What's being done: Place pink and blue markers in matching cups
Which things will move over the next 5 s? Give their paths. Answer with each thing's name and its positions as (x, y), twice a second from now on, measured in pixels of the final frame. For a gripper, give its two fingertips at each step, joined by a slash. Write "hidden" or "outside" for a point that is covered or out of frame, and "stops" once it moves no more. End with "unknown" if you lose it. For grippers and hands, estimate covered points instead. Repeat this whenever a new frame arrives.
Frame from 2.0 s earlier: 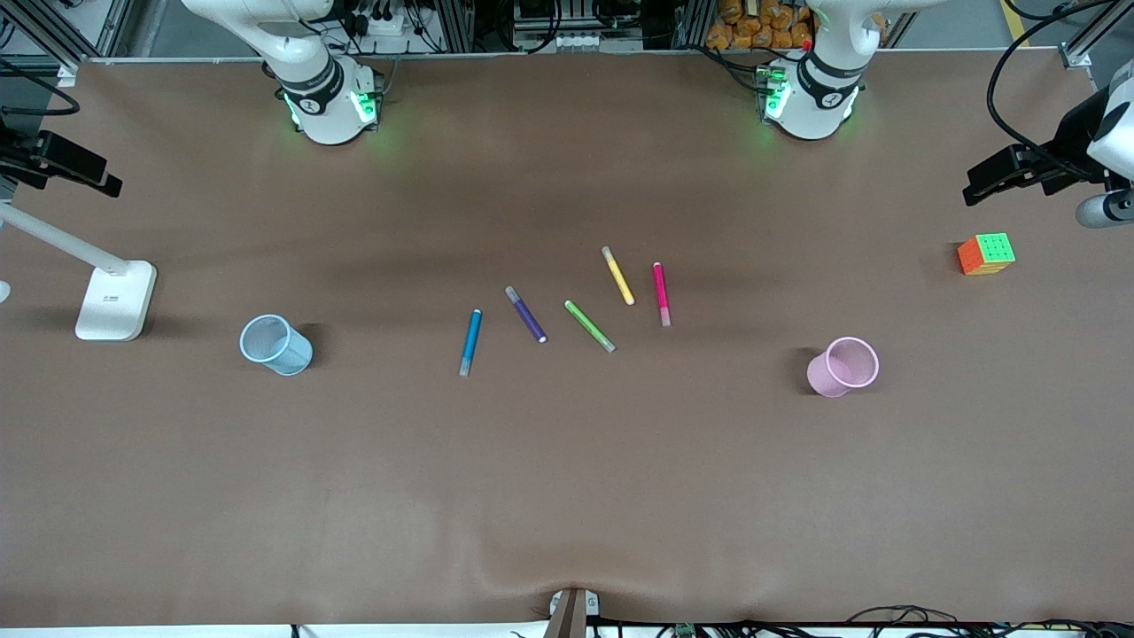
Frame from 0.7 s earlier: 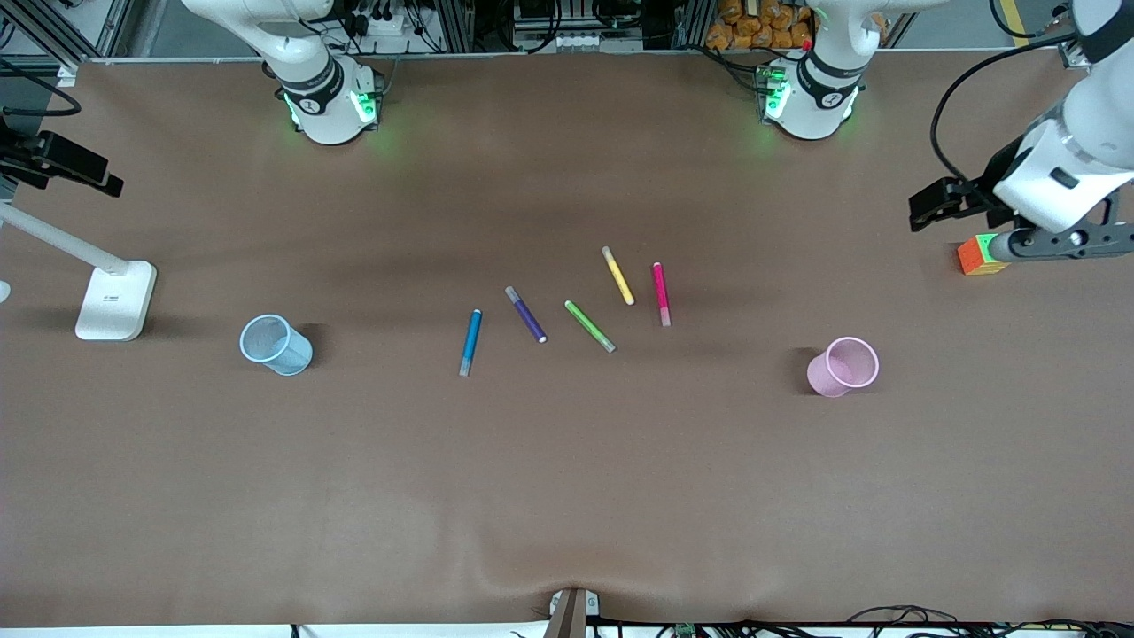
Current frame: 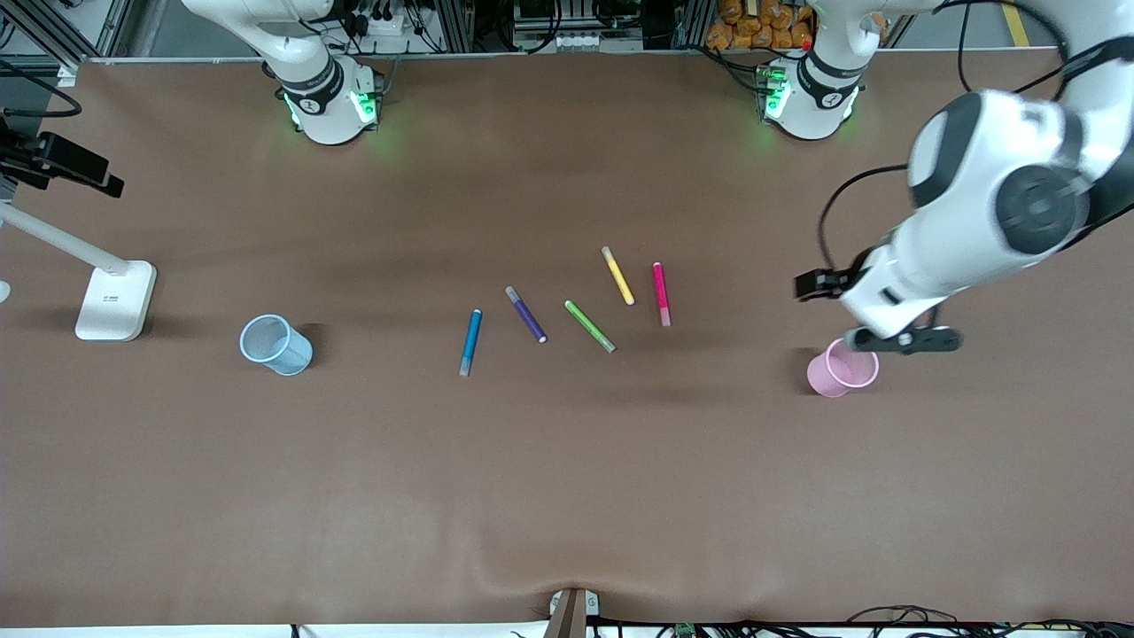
pink marker: (661, 294) (661, 294) (661, 294) (661, 294) (661, 294) (661, 294) (662, 294) (663, 294) (671, 297) (758, 316) (818, 333)
robot's left gripper: (807, 297)/(867, 296) (725, 311)/(781, 308) (687, 316)/(739, 312) (672, 319)/(723, 316) (656, 317)/(704, 314) (653, 315)/(697, 311) (650, 309)/(682, 305) (660, 307)/(668, 306) (668, 313)/(677, 311) (758, 331)/(767, 327) (861, 356)/(869, 350)
robot's right gripper: (51, 183)/(119, 190) (51, 183)/(120, 190) (51, 183)/(120, 190) (51, 183)/(120, 190) (53, 184)/(121, 191) (54, 184)/(123, 191) (58, 187)/(126, 193) (57, 188)/(126, 194) (57, 189)/(126, 195) (58, 189)/(127, 194) (111, 208)/(180, 208)

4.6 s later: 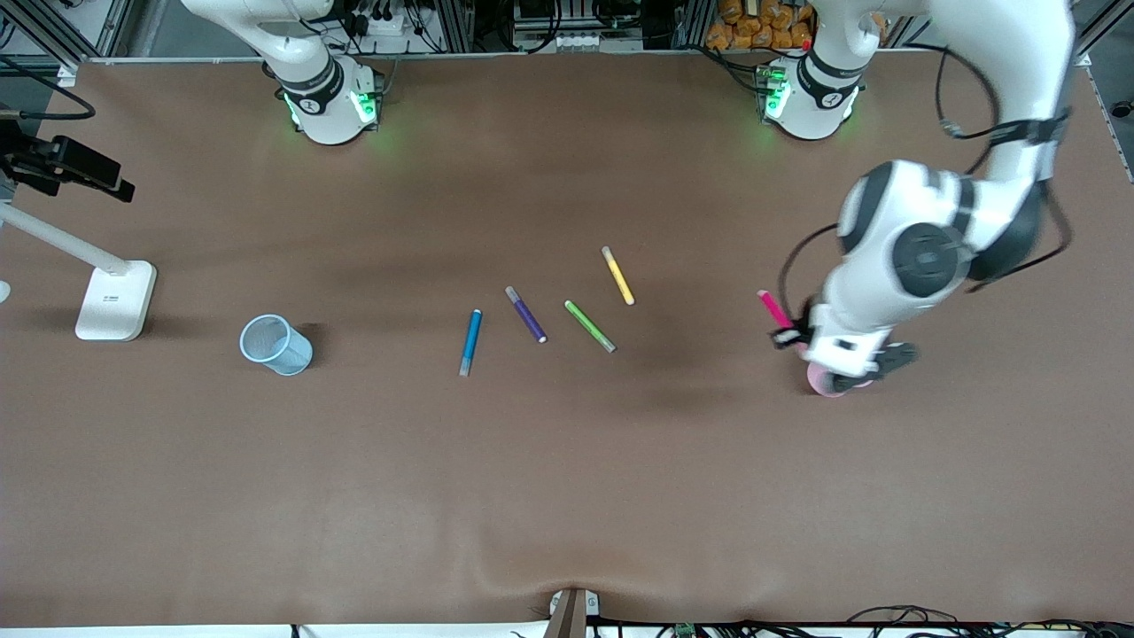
pink marker: (781, 321) (831, 337) (874, 352) (862, 358) (881, 356) (885, 358) hidden hidden hidden (856, 367) (856, 369)
robot's left gripper: (794, 340)/(803, 336) (875, 359)/(884, 353) (904, 369)/(911, 360) (889, 370)/(894, 361) (911, 366)/(916, 356) (915, 366)/(919, 356) (900, 366)/(904, 356) (883, 367)/(886, 357) (877, 383)/(892, 345) (878, 394)/(905, 344) (933, 370)/(978, 325)
robot's right gripper: (61, 189)/(130, 194) (161, 224)/(229, 221) (282, 279)/(345, 273) (384, 351)/(438, 343) (445, 354)/(495, 355) (444, 349)/(493, 351) (443, 355)/(489, 358) (443, 356)/(488, 359) (444, 358)/(489, 361) (457, 364)/(474, 365) (457, 366)/(468, 367)

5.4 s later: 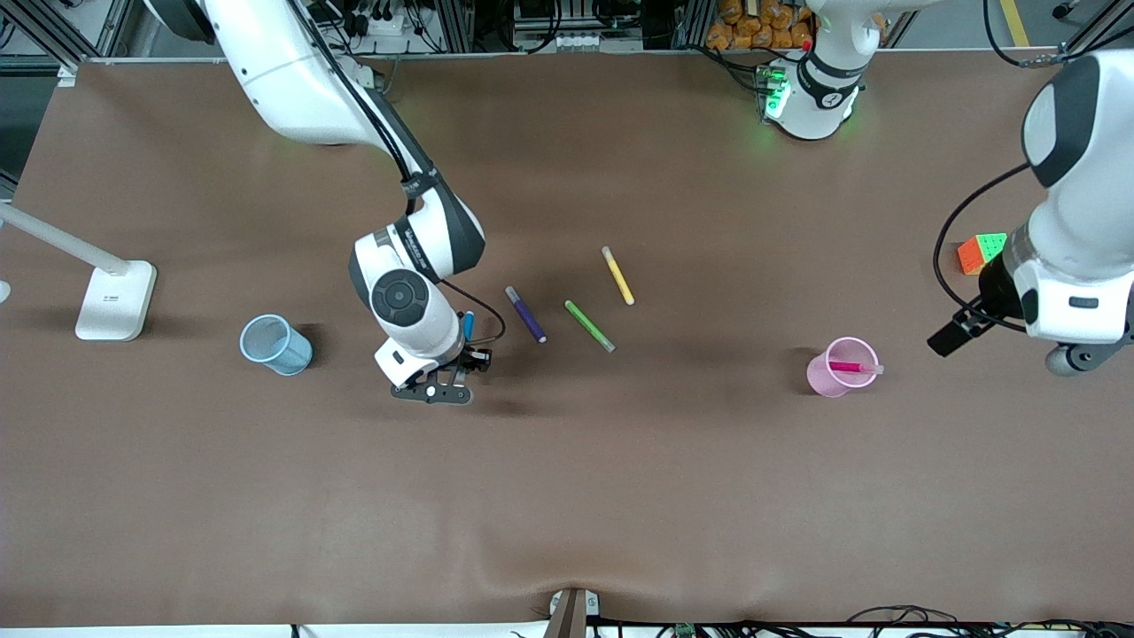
blue marker: (464, 344) (419, 346) (325, 359) (254, 367) (247, 365) (264, 349) (262, 337) stops
robot's left gripper: (942, 348)/(992, 308) (951, 304)/(1014, 273) (965, 257)/(1042, 240) (952, 246)/(1031, 235) (960, 224)/(1038, 217) (969, 222)/(1046, 214) (960, 222)/(1035, 215) (965, 223)/(1040, 215) (977, 224)/(1051, 215) (980, 222)/(1056, 215) (970, 219)/(1046, 213)
robot's right gripper: (456, 369)/(468, 369) (418, 375)/(431, 373) (320, 396)/(333, 390) (256, 399)/(268, 390) (249, 384)/(261, 374) (283, 366)/(292, 354) (280, 351)/(287, 339) (282, 351)/(287, 338) (280, 347)/(283, 334) (279, 336)/(281, 324) (273, 337)/(275, 307)

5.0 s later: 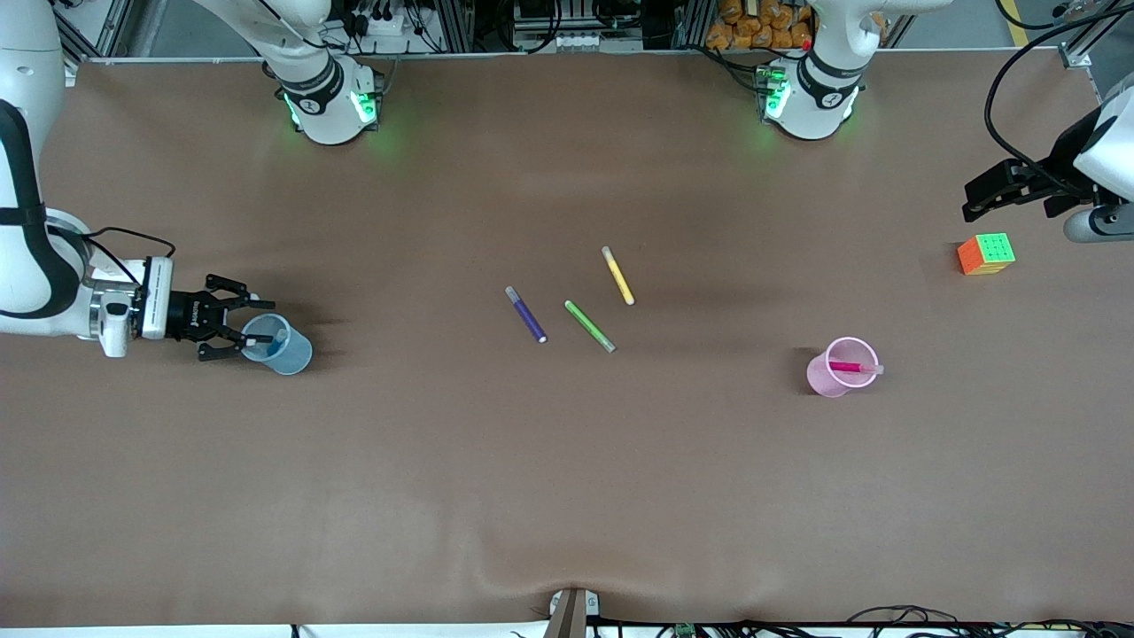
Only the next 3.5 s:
robot's right gripper: (273, 337)/(275, 307) (264, 350)/(268, 300) (269, 363)/(271, 310) (255, 381)/(262, 323) (214, 381)/(239, 321) (127, 352)/(180, 302) (60, 266)/(132, 249) (77, 202)/(143, 208)

